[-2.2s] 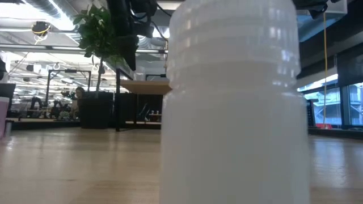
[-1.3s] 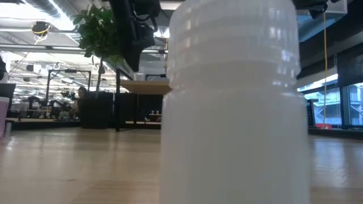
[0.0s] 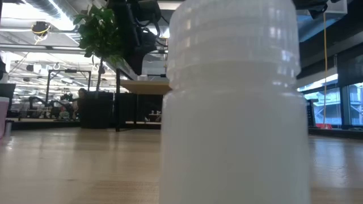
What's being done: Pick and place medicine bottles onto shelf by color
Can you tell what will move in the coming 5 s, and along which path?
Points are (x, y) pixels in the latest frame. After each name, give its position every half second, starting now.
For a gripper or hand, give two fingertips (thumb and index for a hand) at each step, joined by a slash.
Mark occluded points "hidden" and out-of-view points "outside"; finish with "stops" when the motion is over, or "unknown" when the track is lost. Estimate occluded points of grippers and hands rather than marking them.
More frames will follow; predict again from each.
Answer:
robot's left gripper: (141, 75)/(141, 75) (142, 79)/(142, 79) (145, 77)/(145, 77) (143, 77)/(143, 77) (158, 68)/(158, 68) (146, 41)/(146, 41) (108, 18)/(108, 18) (94, 23)/(94, 23) (98, 22)/(98, 22) stops
robot's right gripper: (285, 4)/(284, 5) (285, 4)/(284, 5) (284, 5)/(284, 6) (284, 5)/(283, 6) (284, 5)/(283, 6) (284, 4)/(283, 5) outside outside (331, 8)/(330, 8) outside outside/(319, 15)

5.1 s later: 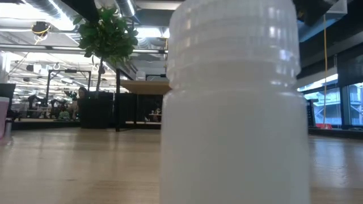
robot's left gripper: (98, 23)/(98, 23) (97, 24)/(97, 24) (97, 24)/(97, 24) (103, 22)/(103, 22) (104, 23)/(104, 23) outside outside outside stops
robot's right gripper: outside/(308, 23) (288, 13)/(269, 31) (242, 54)/(228, 60) (230, 68)/(217, 73) (230, 67)/(217, 73) (230, 67)/(217, 73) (231, 68)/(218, 73) (231, 68)/(218, 73) (230, 67)/(217, 73) (228, 66)/(219, 74) (227, 71)/(217, 81)

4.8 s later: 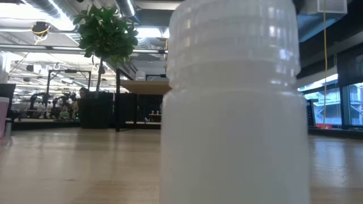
robot's left gripper: outside outside outside outside outside outside outside outside outside outside (127, 3)/(127, 3)
robot's right gripper: (227, 65)/(218, 74) (224, 71)/(211, 81) (219, 101)/(208, 104) (212, 123)/(202, 121) (210, 123)/(203, 122) (208, 122)/(205, 122) (207, 119)/(204, 120) (209, 54)/(208, 60) (197, 18)/(198, 24) (188, 31)/(190, 35) (172, 52)/(174, 54)

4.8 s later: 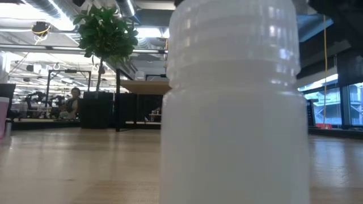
robot's left gripper: outside (126, 4)/(126, 4) (126, 6)/(126, 6) (128, 16)/(128, 16) (129, 23)/(129, 23) (128, 21)/(128, 21) (130, 27)/(130, 27) stops
robot's right gripper: (174, 40)/(177, 43) (171, 67)/(173, 69) (170, 71)/(172, 71) (171, 75)/(173, 76) (173, 76)/(175, 76) (174, 77)/(176, 77) (178, 78)/(180, 79) stops

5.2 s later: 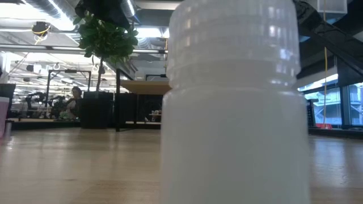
robot's left gripper: (130, 28)/(130, 28) (130, 28)/(130, 28) (130, 28)/(130, 28) (130, 28)/(130, 28) (130, 28)/(130, 28) (130, 28)/(130, 28) (130, 28)/(130, 28) (132, 33)/(132, 33) (129, 25)/(129, 25) (118, 29)/(118, 29) (108, 22)/(108, 22)
robot's right gripper: (179, 79)/(181, 80) (178, 79)/(180, 80) (179, 79)/(181, 80) (178, 78)/(180, 79) (178, 77)/(180, 78) (176, 72)/(178, 73) (180, 34)/(182, 37) outside outside/(214, 4) (222, 34)/(205, 47) (193, 39)/(183, 50)

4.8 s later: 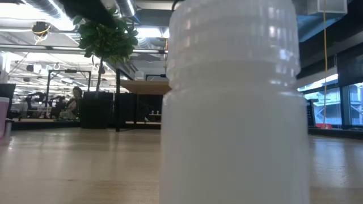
hand on the left: outside outside outside outside outside outside outside outside (340, 117)/(339, 121) (344, 117)/(343, 121) (345, 124)/(346, 127)
hand on the right: outside outside outside outside (75, 113)/(73, 117) outside outside outside (348, 114)/(348, 118) (360, 126)/(358, 130) (358, 126)/(356, 130)
robot's left gripper: (114, 26)/(114, 26) (97, 16)/(97, 16) stops
robot's right gripper: (197, 40)/(186, 51) (197, 44)/(186, 56) (189, 60)/(178, 67) (189, 84)/(177, 86) (188, 93)/(175, 94) (187, 111)/(174, 110) (184, 112)/(173, 110) (183, 112)/(173, 110) (181, 111)/(175, 110) (179, 107)/(174, 107) (185, 56)/(181, 59)

